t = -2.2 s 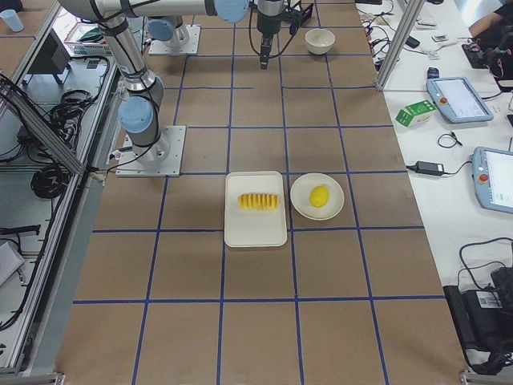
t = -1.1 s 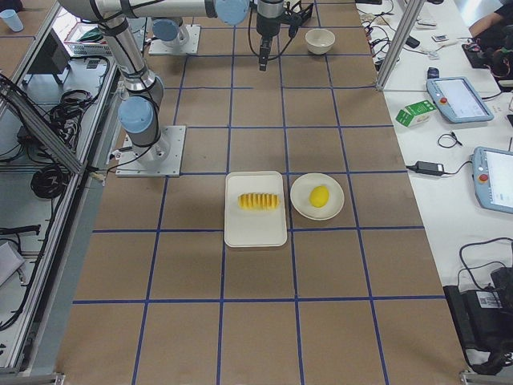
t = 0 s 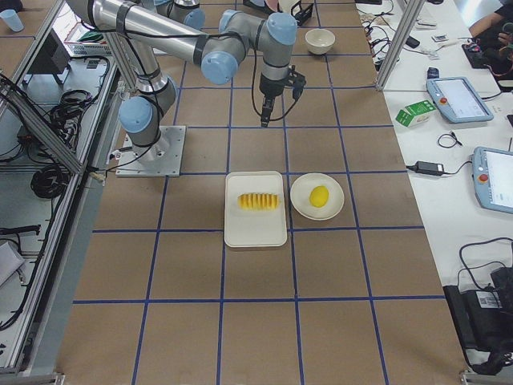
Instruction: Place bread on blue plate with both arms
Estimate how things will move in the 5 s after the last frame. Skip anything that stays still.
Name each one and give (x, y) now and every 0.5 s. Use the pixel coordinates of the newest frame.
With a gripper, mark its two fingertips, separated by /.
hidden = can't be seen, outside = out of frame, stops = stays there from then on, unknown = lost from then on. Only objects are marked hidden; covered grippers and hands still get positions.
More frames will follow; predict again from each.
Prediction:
ridged yellow bread: (258, 201) (258, 201) (258, 201) (258, 201) (258, 201) (258, 201) (257, 201) (263, 192) (269, 183) (274, 174) (277, 166)
right gripper: (265, 128)/(265, 122) (267, 162)/(267, 156) (269, 195)/(269, 189) (268, 201)/(268, 194) (266, 207)/(267, 199) (265, 213)/(265, 204) (265, 208)/(265, 201) (270, 198)/(270, 192) (276, 188)/(276, 181) (281, 178)/(281, 172) (284, 170)/(284, 163)

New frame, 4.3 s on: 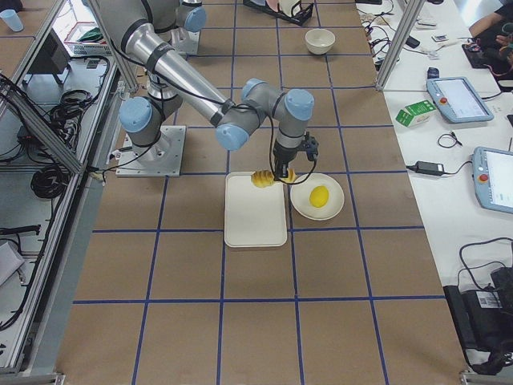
ridged yellow bread: (273, 177) (276, 169) (279, 160) (282, 152) (282, 151) (282, 150) (284, 141) (286, 126) (284, 117) (283, 113) (281, 101)
blue plate: hidden hidden hidden hidden hidden hidden hidden hidden (256, 5) (260, 25) (266, 56)
right gripper: (280, 181)/(280, 175) (283, 173)/(283, 166) (285, 165)/(285, 158) (288, 156)/(288, 150) (288, 154)/(289, 148) (288, 153)/(289, 147) (290, 145)/(290, 139) (292, 130)/(292, 123) (290, 120)/(291, 114) (289, 116)/(290, 110) (286, 104)/(287, 99)
left gripper: outside outside outside outside outside outside outside outside outside (263, 17)/(266, 15) (267, 47)/(269, 44)

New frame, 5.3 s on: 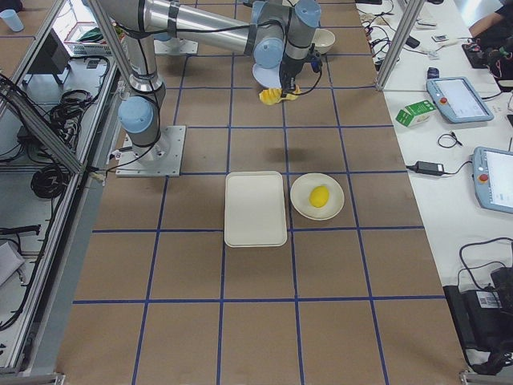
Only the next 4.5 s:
ridged yellow bread: (279, 95) (280, 89) (279, 83) (278, 79) (276, 79) (274, 79) (273, 81) stops
blue plate: (269, 74) (269, 81) (270, 84) stops
right gripper: (285, 98)/(285, 92) (285, 92)/(285, 86) (284, 87)/(285, 81) (282, 83)/(283, 77) (280, 82)/(281, 77) (278, 82)/(278, 76) (278, 84)/(278, 78) (278, 85)/(278, 78) (278, 81)/(278, 75) (277, 78)/(277, 72)
left gripper: (269, 63)/(271, 60) (269, 70)/(270, 66) (270, 64)/(270, 60) (270, 55)/(270, 50) outside outside outside outside outside outside

